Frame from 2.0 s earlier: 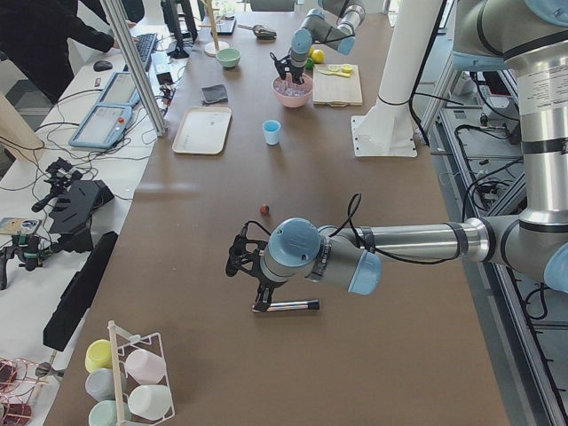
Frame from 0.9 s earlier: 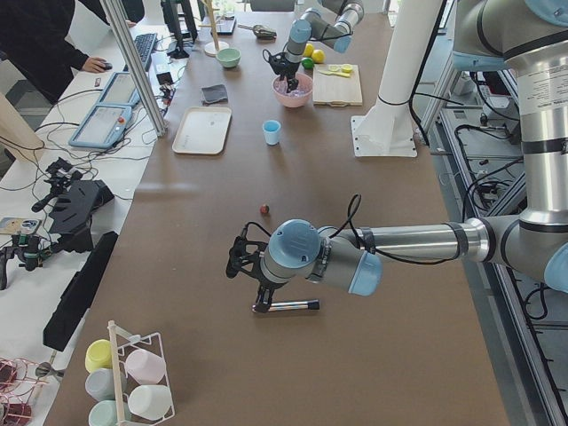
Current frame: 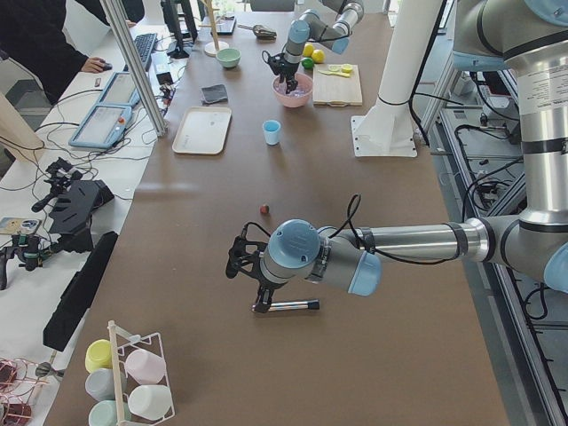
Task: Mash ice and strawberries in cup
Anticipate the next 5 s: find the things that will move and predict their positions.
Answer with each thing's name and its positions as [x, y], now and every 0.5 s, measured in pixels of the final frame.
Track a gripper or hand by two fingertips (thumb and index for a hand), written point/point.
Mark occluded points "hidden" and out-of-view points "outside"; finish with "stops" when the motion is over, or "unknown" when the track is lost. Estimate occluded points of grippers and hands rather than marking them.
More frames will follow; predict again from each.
clear ice cube: [292, 92] [292, 92] [292, 92] [292, 92] [289, 89] [286, 86] [281, 94] [275, 103] [272, 117] [270, 126] hidden
robot's right gripper: [286, 94]/[281, 84] [290, 93]/[284, 84] [293, 95]/[287, 87] [294, 96]/[289, 89] [292, 94]/[290, 90] [289, 90]/[287, 87] [286, 91]/[285, 87] [276, 104]/[275, 100] [268, 123]/[267, 119] stops

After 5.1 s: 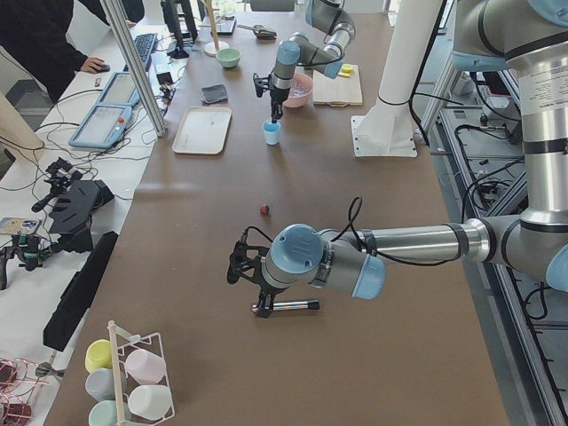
robot's right gripper: [272, 123]/[271, 120] [274, 123]/[273, 119] [275, 124]/[274, 119] [278, 123]/[275, 110] [281, 99]/[278, 87] [286, 89]/[283, 77] [292, 92]/[290, 80] [297, 97]/[295, 84] [298, 97]/[296, 87] stops

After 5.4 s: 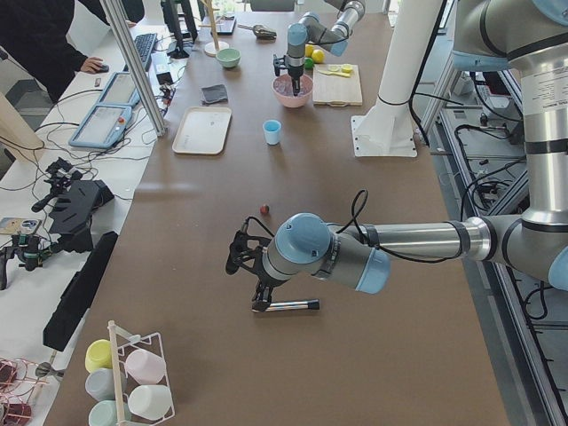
clear ice cube: [296, 94] [290, 94] [283, 93] [274, 109] [267, 121] hidden hidden hidden hidden hidden hidden
hand on the left: [101, 65]/[106, 67] [101, 65]/[106, 67] [101, 65]/[106, 67] [101, 65]/[106, 67] [103, 62]/[108, 65] [112, 54]/[116, 57] [120, 46]/[124, 49] [113, 53]/[117, 56] [105, 61]/[110, 63] [101, 65]/[106, 67] [101, 65]/[106, 67]
robot's right gripper: [295, 98]/[294, 93] [291, 91]/[291, 88] [283, 95]/[282, 91] [266, 114]/[266, 110] [266, 123]/[266, 119] [268, 125]/[268, 121] [270, 125]/[270, 114] [280, 101]/[280, 89] [293, 86]/[292, 72] [305, 89]/[302, 74] [305, 89]/[301, 76]

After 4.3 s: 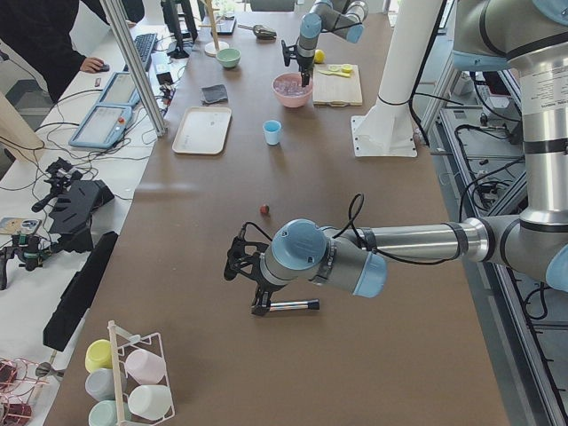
hand on the left: [101, 65]/[106, 67] [101, 65]/[106, 67] [100, 64]/[105, 66] [97, 61]/[101, 60] [94, 59]/[98, 54] [75, 37]/[79, 35] [56, 15]/[60, 16] [45, 4]/[49, 8] [45, 8]/[48, 15] [45, 12]/[47, 22] [44, 19]/[44, 29]
robot's right gripper: [303, 88]/[300, 74] [306, 89]/[302, 75] [306, 91]/[301, 78] [306, 93]/[301, 80] [303, 91]/[299, 80] [302, 90]/[297, 79] [301, 90]/[298, 81] [297, 87]/[295, 79] [284, 87]/[282, 79] [280, 89]/[278, 82] [279, 92]/[278, 84]

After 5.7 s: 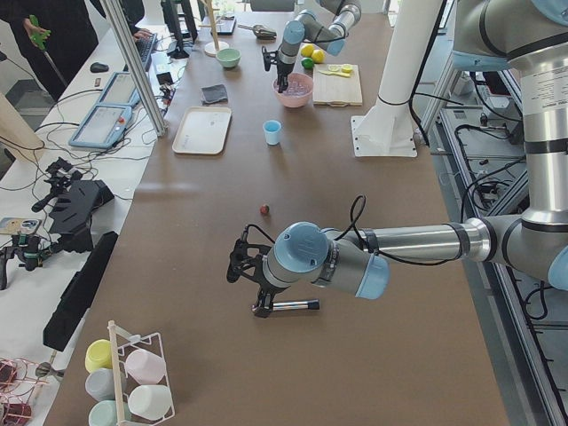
clear ice cube: [280, 91] [280, 91] [280, 90] [279, 89] [277, 92] [272, 105] hidden hidden hidden hidden hidden
hand on the left: [43, 30]/[40, 41] [46, 33]/[42, 44] [45, 38]/[42, 48] [44, 44]/[42, 53] [40, 48]/[39, 57] [26, 47]/[27, 61] [27, 46]/[28, 59] [30, 46]/[30, 57] [34, 45]/[32, 55] [41, 48]/[39, 57] [42, 49]/[40, 58]
robot's left gripper: [258, 305]/[267, 271] [258, 304]/[266, 270] [258, 302]/[266, 268] [258, 304]/[267, 270] [259, 304]/[267, 270] [259, 304]/[267, 270] [259, 306]/[267, 272] [260, 308]/[268, 273] [260, 308]/[268, 274] [256, 305]/[263, 271] [240, 274]/[246, 243]
robot's right gripper: [279, 94]/[278, 86] [279, 95]/[278, 88] [280, 95]/[279, 90] [279, 92]/[279, 89] [276, 92]/[276, 89] [272, 106]/[272, 103] [274, 117]/[274, 114] [270, 123]/[270, 120] [270, 126]/[270, 123] [268, 122]/[268, 112] [259, 90]/[256, 80]

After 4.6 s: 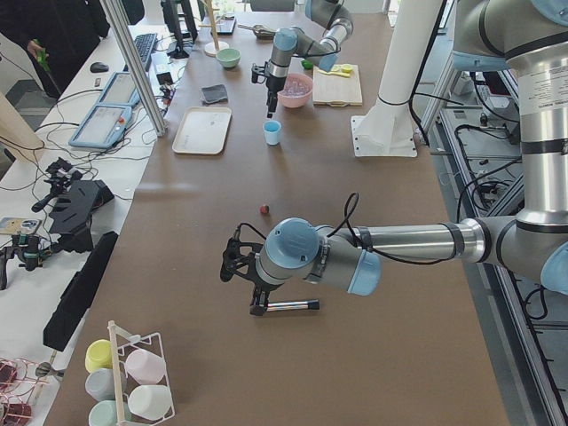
hand on the left: [42, 49]/[40, 58] [42, 49]/[40, 58] [42, 50]/[39, 58] [41, 51]/[38, 59] [39, 52]/[37, 60] [33, 53]/[32, 61] [27, 54]/[26, 61] outside outside outside outside
robot's left gripper: [255, 303]/[262, 269] [237, 267]/[243, 237] [239, 225]/[241, 199] [243, 206]/[242, 182] [249, 193]/[250, 172] [258, 211]/[260, 191] [265, 213]/[270, 196] [262, 217]/[267, 200] [260, 218]/[263, 207] stops
robot's right gripper: [267, 118]/[267, 108] [257, 84]/[254, 75] [248, 47]/[243, 39] [257, 18]/[250, 10] [274, 9]/[269, 1] stops

